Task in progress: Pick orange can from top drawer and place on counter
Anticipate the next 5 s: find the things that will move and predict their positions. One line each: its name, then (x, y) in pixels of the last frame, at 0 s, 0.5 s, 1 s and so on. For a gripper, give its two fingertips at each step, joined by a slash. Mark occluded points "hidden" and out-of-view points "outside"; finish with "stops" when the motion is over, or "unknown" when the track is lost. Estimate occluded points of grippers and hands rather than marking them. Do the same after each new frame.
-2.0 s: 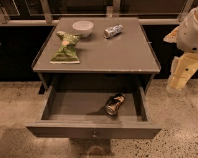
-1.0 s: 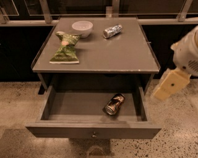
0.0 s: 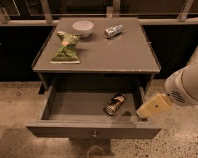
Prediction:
robot gripper: (139, 114)/(169, 90) (136, 109)/(164, 98) (134, 104)/(158, 102) (133, 102)/(155, 102) (128, 96)/(147, 99) (123, 92)/(140, 97) (122, 92)/(139, 97) (116, 94)/(131, 99) (109, 96)/(123, 101) (105, 97)/(121, 102) (101, 97)/(118, 102)

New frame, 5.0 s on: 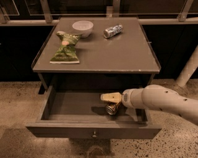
orange can: (115, 104) (115, 104) (115, 104) (115, 105) (114, 105) (114, 105) (115, 106) (123, 108) (131, 102) (139, 91) (143, 88)
robot gripper: (101, 97)/(118, 102) (101, 99)/(118, 105) (101, 100)/(118, 106) (103, 100)/(117, 107) (105, 101)/(116, 107) (106, 101)/(116, 107) (108, 101)/(116, 108) (116, 104)/(122, 110) (124, 97)/(129, 104) (133, 86)/(136, 93) (137, 83)/(140, 90)

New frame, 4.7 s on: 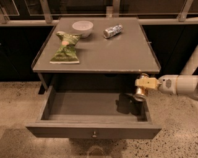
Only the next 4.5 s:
orange can: (142, 87) (143, 89) (144, 91) (145, 81) (140, 63) (133, 49) (127, 45) (127, 45) (126, 45) (124, 45)
robot gripper: (136, 82)/(139, 89) (137, 84)/(140, 91) (138, 85)/(141, 92) (138, 76)/(141, 83) (132, 59)/(135, 66) (125, 45)/(129, 52) (120, 40)/(124, 47) (120, 40)/(125, 48) (117, 40)/(125, 49) (116, 40)/(125, 49)

